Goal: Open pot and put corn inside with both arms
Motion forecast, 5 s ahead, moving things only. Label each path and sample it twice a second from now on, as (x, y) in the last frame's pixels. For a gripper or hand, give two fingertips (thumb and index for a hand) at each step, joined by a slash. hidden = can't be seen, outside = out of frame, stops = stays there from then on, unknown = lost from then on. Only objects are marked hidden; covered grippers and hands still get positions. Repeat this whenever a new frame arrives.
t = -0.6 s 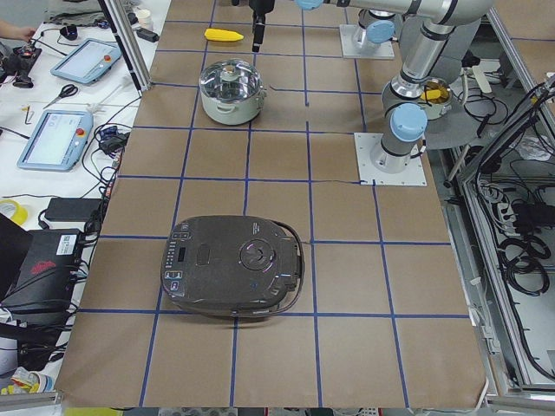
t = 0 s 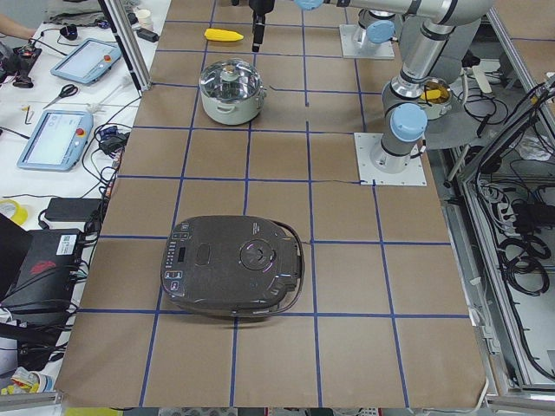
glass pot lid: (230, 79) (230, 79) (230, 79) (230, 79) (230, 79) (230, 79) (230, 79) (230, 79) (229, 79) (228, 77) (219, 75)
human hand: (31, 38)/(36, 32) (31, 37)/(37, 31) (30, 36)/(37, 29) (27, 34)/(35, 28) (24, 32)/(32, 27) (23, 32)/(32, 28) (24, 32)/(34, 30) (26, 37)/(33, 36) (26, 43)/(32, 42) (25, 46)/(30, 45) (24, 47)/(29, 45)
robot's left gripper: (255, 54)/(255, 37) (255, 53)/(255, 37) (255, 53)/(255, 36) (254, 51)/(254, 34) (252, 57)/(252, 40) (237, 74)/(235, 57) (225, 76)/(223, 60) (226, 79)/(225, 64) (228, 80)/(227, 71) (226, 77)/(226, 69) (217, 70)/(217, 62)
robot's right gripper: outside outside outside (271, 0)/outside (271, 1)/outside (269, 1)/outside (254, 7)/outside (243, 16)/(247, 4) (231, 27)/(236, 16) (226, 41)/(230, 30) (226, 46)/(230, 36)

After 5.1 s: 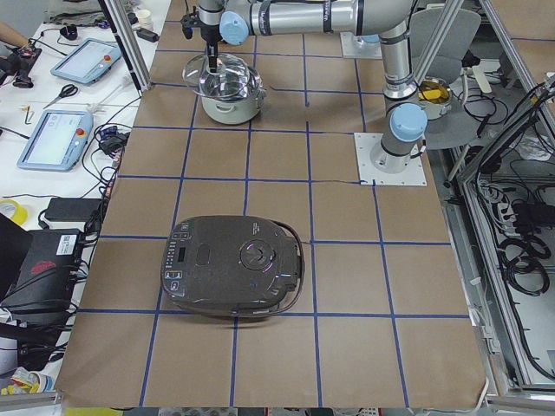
glass pot lid: (216, 75) (219, 114) (221, 154) (228, 170) (235, 175) stops
yellow corn cob: hidden hidden (212, 17) (216, 35) (221, 60) (228, 82) (231, 91) stops
human hand: (24, 47)/(29, 45) (24, 47)/(29, 45) (24, 47)/(29, 45) (24, 47)/(29, 45) (24, 47)/(29, 45) (24, 47)/(29, 45) outside outside outside (10, 49)/(17, 50) (11, 51)/(18, 52)
robot's left gripper: (213, 75)/(213, 67) (204, 114)/(205, 105) (215, 158)/(215, 148) (231, 175)/(231, 165) (235, 176)/(235, 166) (233, 176)/(233, 158) (233, 139)/(234, 120) (248, 72)/(248, 56) (257, 50)/(258, 36) (255, 52)/(257, 37) (253, 54)/(256, 38)
robot's right gripper: (226, 46)/(230, 37) (222, 39)/(224, 34) (217, 29)/(219, 24) (215, 43)/(216, 39) (226, 73)/(225, 68) (228, 84)/(227, 75) (225, 76)/(225, 63) (228, 31)/(231, 21) (240, 3)/outside outside outside

